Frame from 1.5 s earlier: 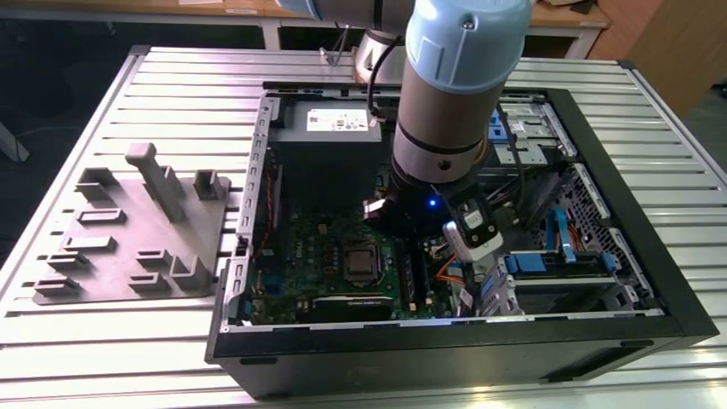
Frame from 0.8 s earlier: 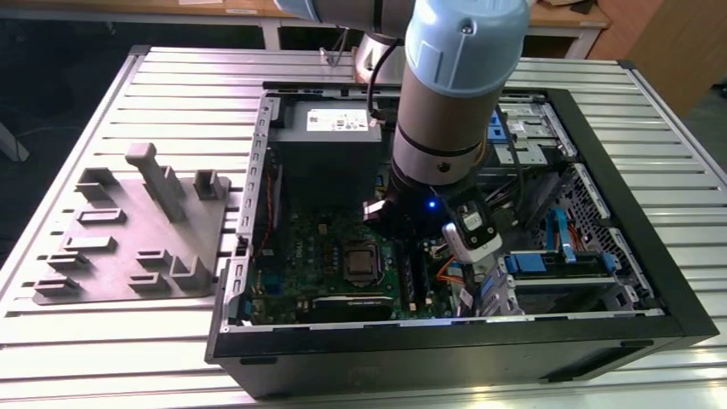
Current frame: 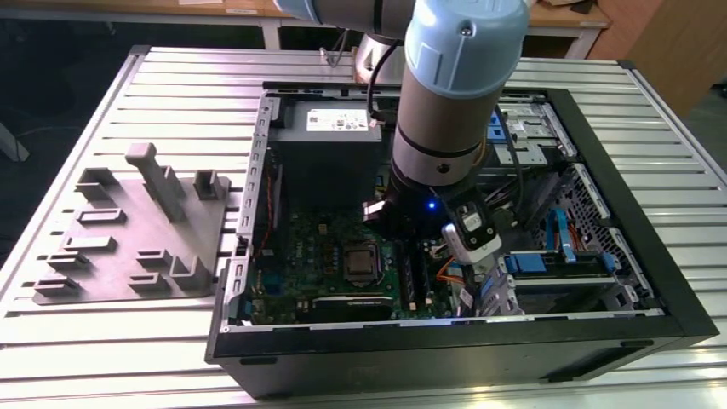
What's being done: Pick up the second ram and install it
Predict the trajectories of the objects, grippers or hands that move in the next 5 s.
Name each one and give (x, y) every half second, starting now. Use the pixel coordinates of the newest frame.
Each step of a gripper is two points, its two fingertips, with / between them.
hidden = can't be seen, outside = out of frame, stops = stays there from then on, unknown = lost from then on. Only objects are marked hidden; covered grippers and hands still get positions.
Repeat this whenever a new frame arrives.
gripper: (408, 248)/(407, 248) (408, 248)/(407, 248) (413, 248)/(402, 249) (414, 246)/(403, 246) (416, 237)/(405, 237) (419, 230)/(407, 230) (419, 230)/(407, 230) (419, 230)/(407, 230) (413, 229)/(413, 229) stops

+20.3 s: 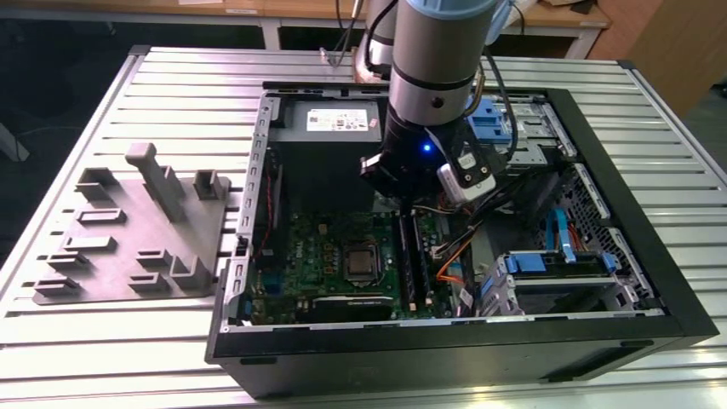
gripper: (405, 210)/(405, 210) (406, 217)/(406, 217) (408, 228)/(408, 228) (409, 238)/(409, 238) (411, 247)/(411, 247) (412, 257)/(412, 257) (413, 266)/(413, 266) (413, 271)/(413, 271) stops

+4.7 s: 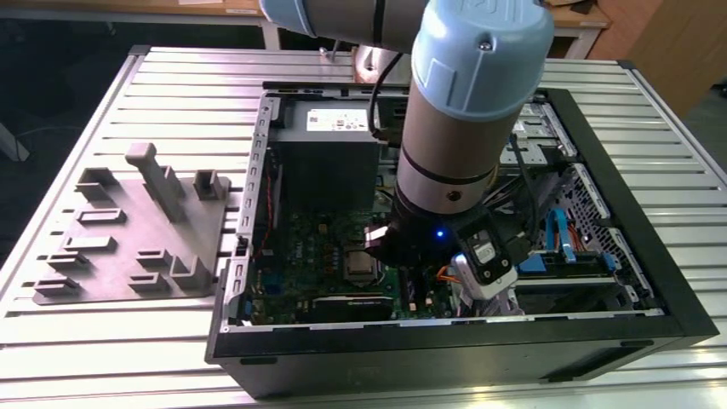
gripper: (412, 274)/(412, 274) (411, 276)/(411, 276) (411, 277)/(411, 277) (411, 278)/(411, 278) (411, 278)/(411, 278) (411, 277)/(411, 277) (413, 272)/(413, 272) (414, 269)/(414, 269) (414, 268)/(414, 268) (412, 260)/(412, 260) (411, 250)/(411, 250)

